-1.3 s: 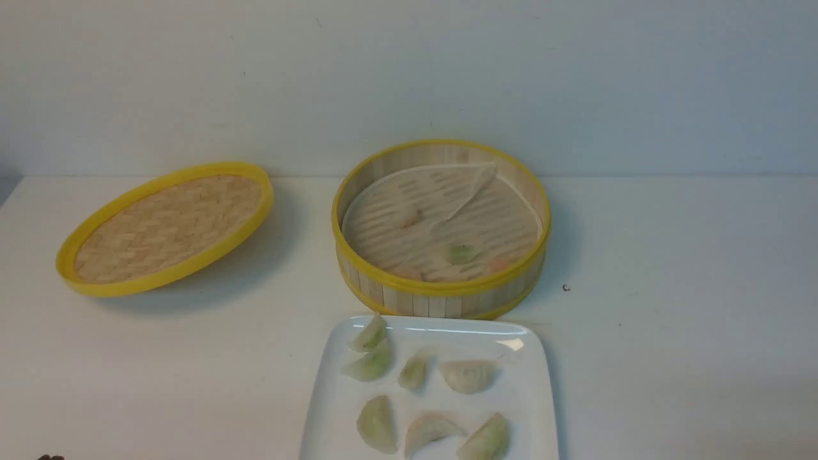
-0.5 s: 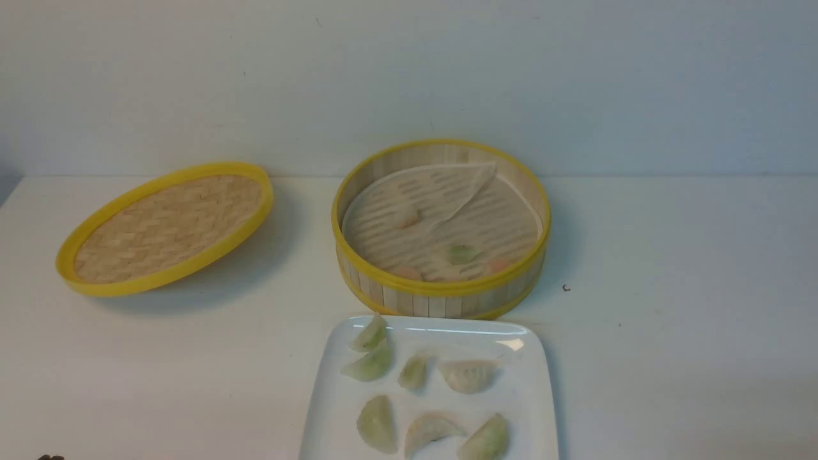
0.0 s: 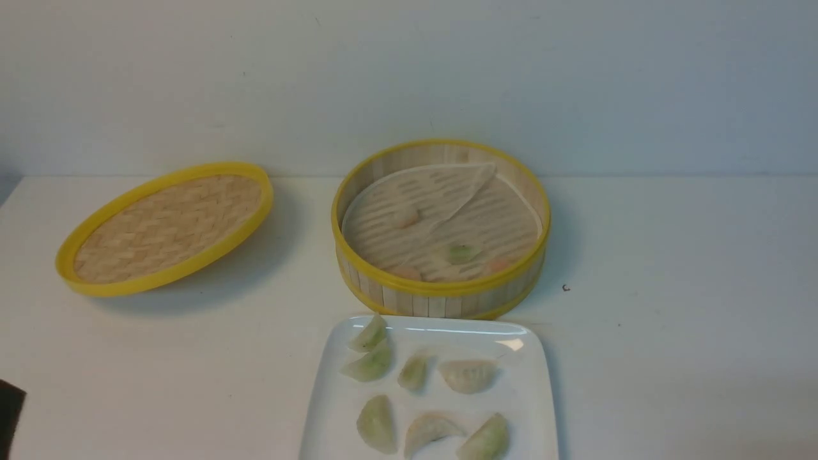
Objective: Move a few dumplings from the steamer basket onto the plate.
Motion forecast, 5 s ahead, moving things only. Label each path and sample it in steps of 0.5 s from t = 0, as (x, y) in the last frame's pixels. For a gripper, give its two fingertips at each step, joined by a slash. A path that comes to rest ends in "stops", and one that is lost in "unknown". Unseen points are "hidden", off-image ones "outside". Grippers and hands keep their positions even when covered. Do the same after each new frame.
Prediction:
pale pink dumpling: (405, 218) (405, 218) (405, 218) (405, 218) (405, 218) (405, 218) hidden (373, 110) (323, 347) (334, 425) (346, 448)
robot's left gripper: (20, 395)/(20, 395) outside (128, 284)/(128, 284) (279, 230)/(279, 230) (367, 169)/(367, 169) (393, 204)/(413, 215) (396, 214)/(408, 221) (380, 102)/(395, 109) (316, 306)/(335, 315) (336, 423)/(352, 434) (334, 385)/(377, 410)
robot's right gripper: outside outside outside outside outside outside outside outside outside outside (797, 304)/(798, 304)

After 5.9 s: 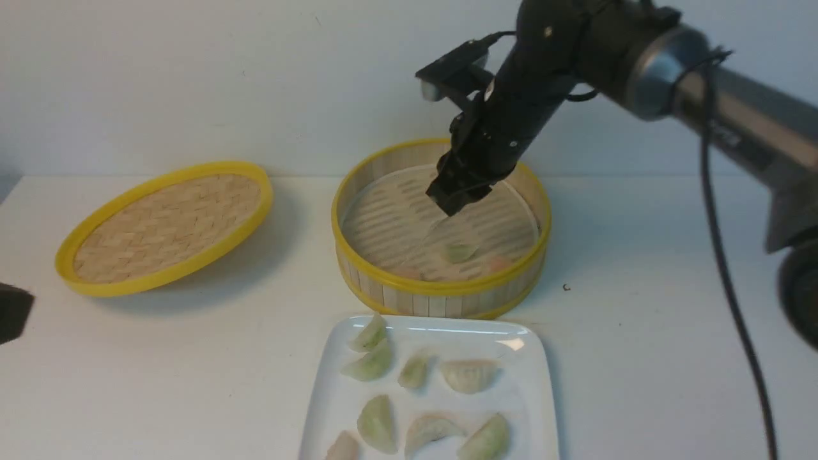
green dumpling: (461, 254) (461, 254) hidden hidden hidden (527, 354) (521, 374) (518, 387) stops
robot's left gripper: (16, 309)/(16, 309) outside outside outside outside outside outside outside outside outside (49, 140)/(49, 140)
robot's right gripper: (446, 204)/(457, 195) (426, 230)/(448, 210) (449, 270)/(466, 246) (455, 243)/(466, 234) (452, 188)/(466, 180) (521, 362)/(535, 353) (503, 373)/(535, 355) (528, 255)/(546, 247) outside outside outside

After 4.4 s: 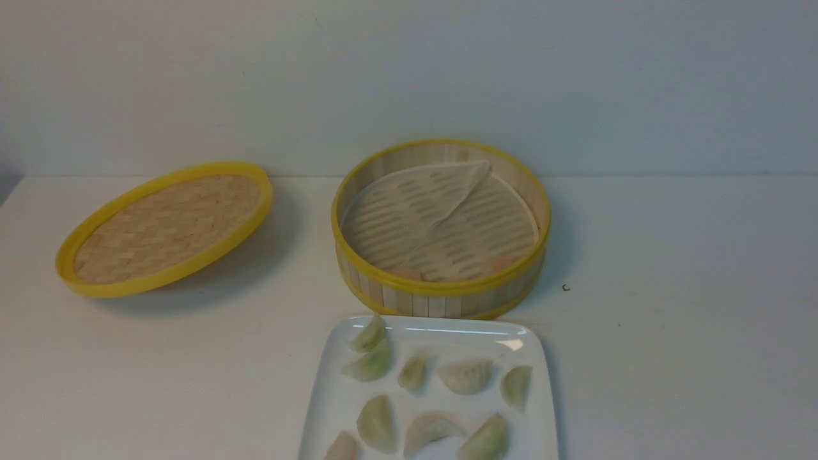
robot's left gripper: outside (48, 140)/(48, 140) (48, 139)/(48, 139) (60, 212)/(60, 212) outside stops

